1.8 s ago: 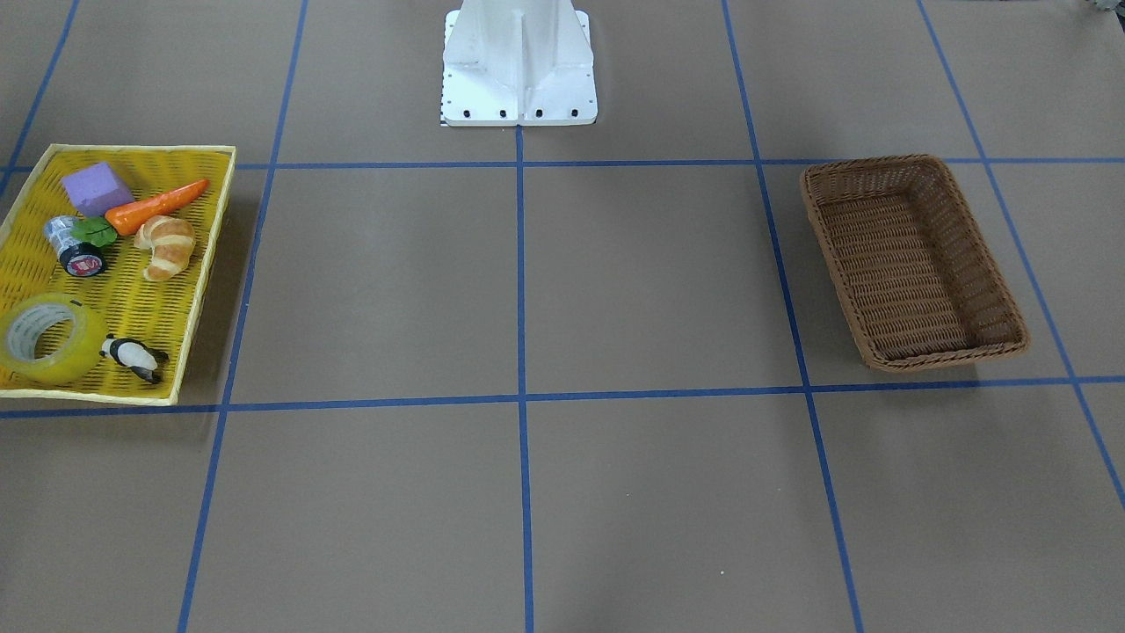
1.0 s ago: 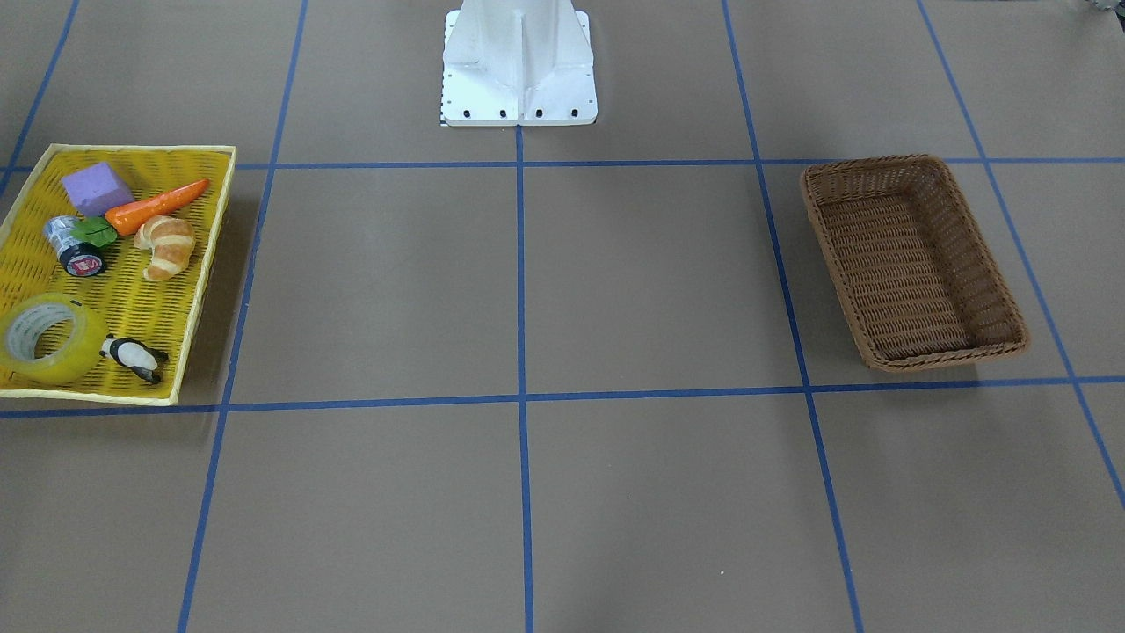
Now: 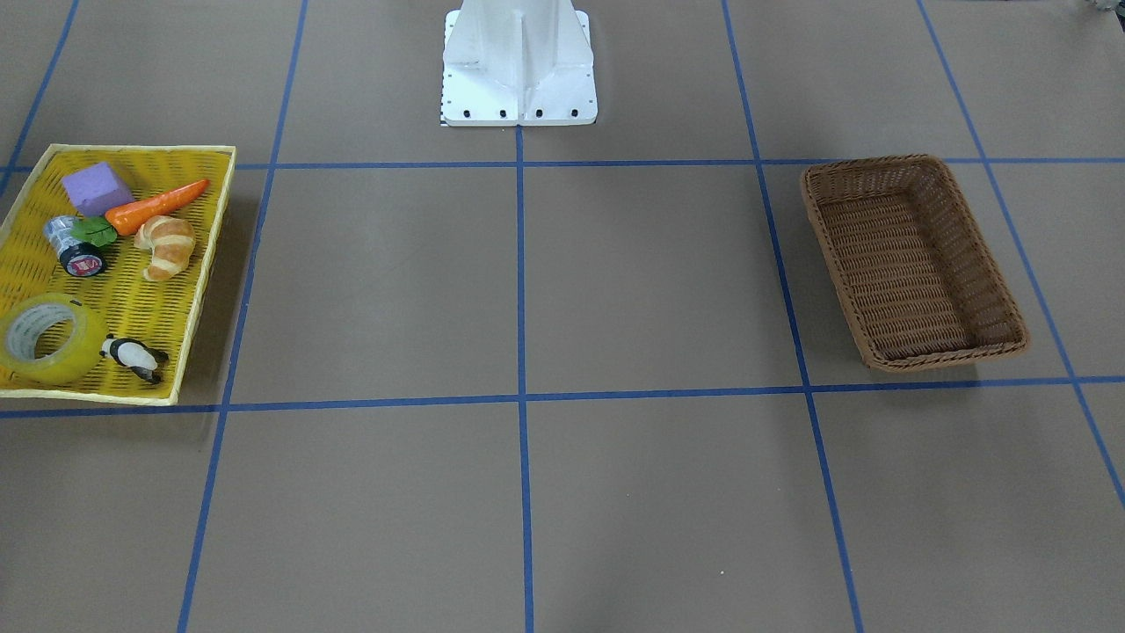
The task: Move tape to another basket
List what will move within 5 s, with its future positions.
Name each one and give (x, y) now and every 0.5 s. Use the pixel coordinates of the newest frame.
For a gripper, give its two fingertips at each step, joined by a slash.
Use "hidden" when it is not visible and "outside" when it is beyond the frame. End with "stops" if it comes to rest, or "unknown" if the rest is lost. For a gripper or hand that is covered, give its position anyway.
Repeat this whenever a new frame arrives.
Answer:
yellow tape roll: (51, 339) (51, 339) (51, 339) (51, 339) (51, 339) (51, 339) (51, 339) (51, 339) (55, 336) (60, 331) (80, 322)
robot's right gripper: outside outside outside (39, 312)/outside (57, 319)/(6, 349) (65, 327)/(15, 356) (61, 331)/(13, 357) (54, 335)/(17, 355) (59, 334)/(22, 354) (52, 341)/(37, 349) (72, 332)/(59, 341)

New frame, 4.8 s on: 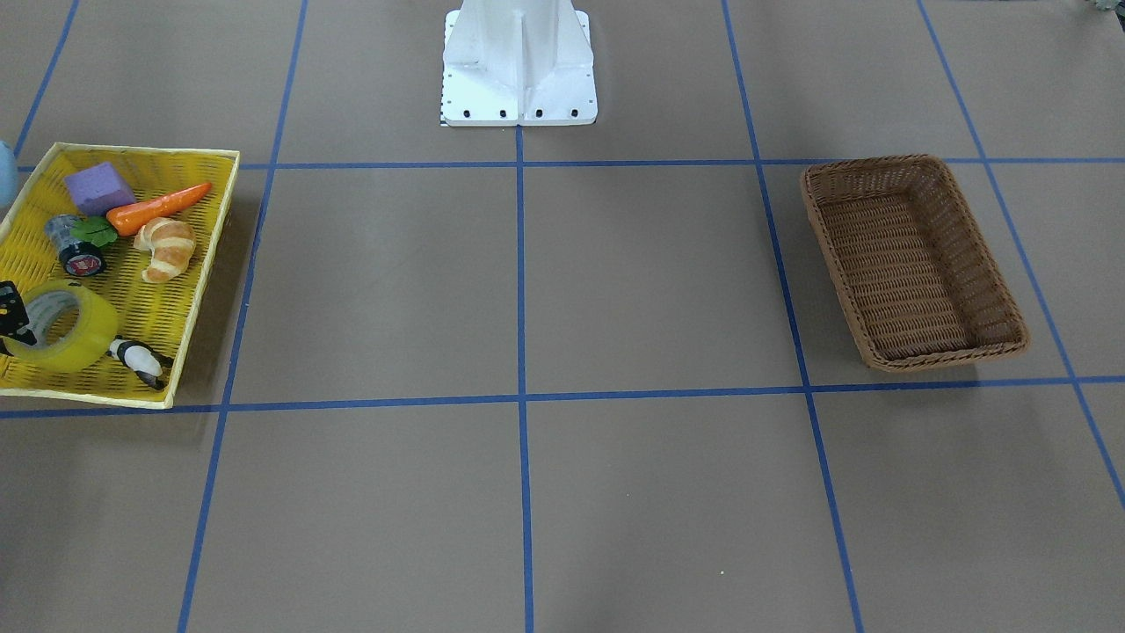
yellow tape roll: (63, 329) (112, 308) (161, 288) (247, 254) (333, 220) (394, 167) (446, 108) (480, 64) (504, 39) (518, 30) (521, 36)
robot's left gripper: outside outside outside outside/(1119, 306) (1055, 329)/(1015, 321) (922, 292)/(914, 284) (802, 213)/(809, 188) (668, 133)/(674, 81) (602, 78)/(608, 18) (579, 58)/(581, 1) (560, 46)/outside
robot's right gripper: (60, 338)/(46, 347) (94, 320)/(81, 330) (137, 302)/(123, 312) (236, 276)/(224, 285) (310, 243)/(300, 253) (371, 190)/(364, 202) (424, 132)/(419, 146) (470, 85)/(467, 102) (496, 57)/(494, 74) (507, 49)/(504, 66) (508, 56)/(505, 73)

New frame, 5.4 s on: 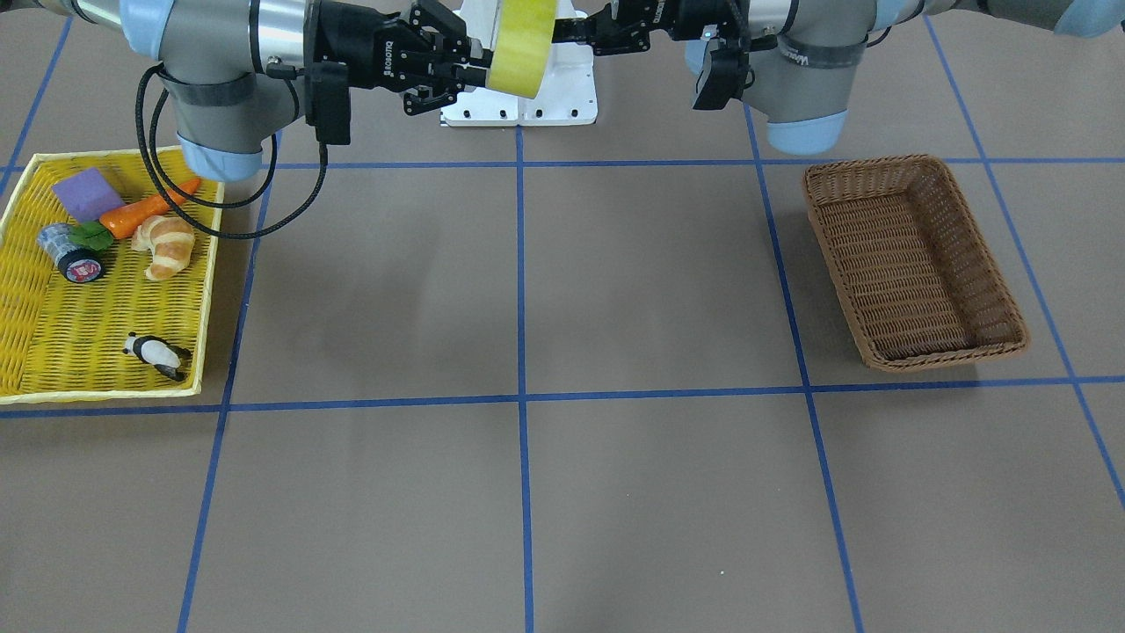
yellow tape roll: (524, 40) (528, 40) (532, 39) (533, 39) (533, 39) (542, 36) (597, 83) (658, 137) (719, 191) (807, 220) (903, 241)
robot's left gripper: (549, 32)/outside (543, 29)/outside (540, 28)/outside (539, 30)/outside (536, 27)/outside (529, 14)/(528, 2) (532, 14)/(530, 1) (563, 85)/(559, 72) (665, 176)/(656, 166) (833, 239)/(820, 234) (912, 250)/(897, 248)
robot's right gripper: (510, 60)/(507, 77) (518, 58)/(515, 75) (520, 58)/(518, 74) (522, 57)/(519, 73) (522, 57)/(519, 73) (519, 36)/(512, 85) (491, 35)/(481, 105) (399, 127)/(378, 194) (287, 260)/(244, 314) (176, 350)/(105, 389) (129, 360)/(49, 391)

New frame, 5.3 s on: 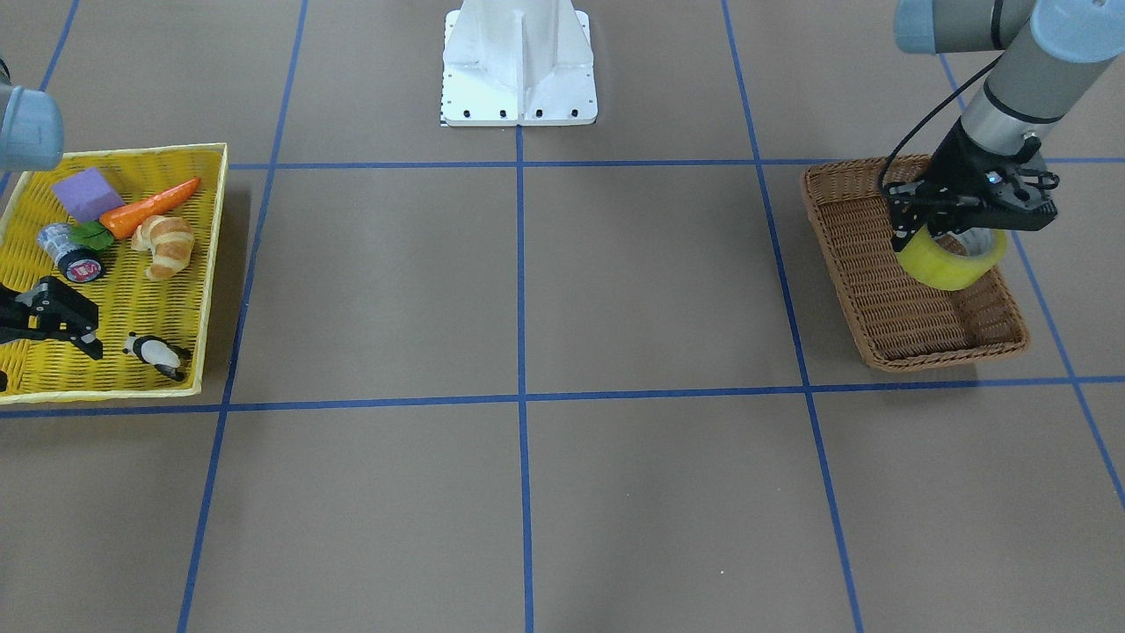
yellow tape roll: (951, 251) (933, 262) (916, 273) (909, 272) (902, 271) stops
robot's left gripper: (913, 249)/(898, 248) (895, 261)/(880, 260) (898, 267)/(880, 267) (937, 264)/(875, 265) (1029, 264)/(960, 264) outside/(1123, 253) outside outside outside stops
robot's right gripper: (111, 355)/(29, 384) (105, 341)/(21, 366) (97, 328)/(14, 349) outside outside outside outside outside outside stops

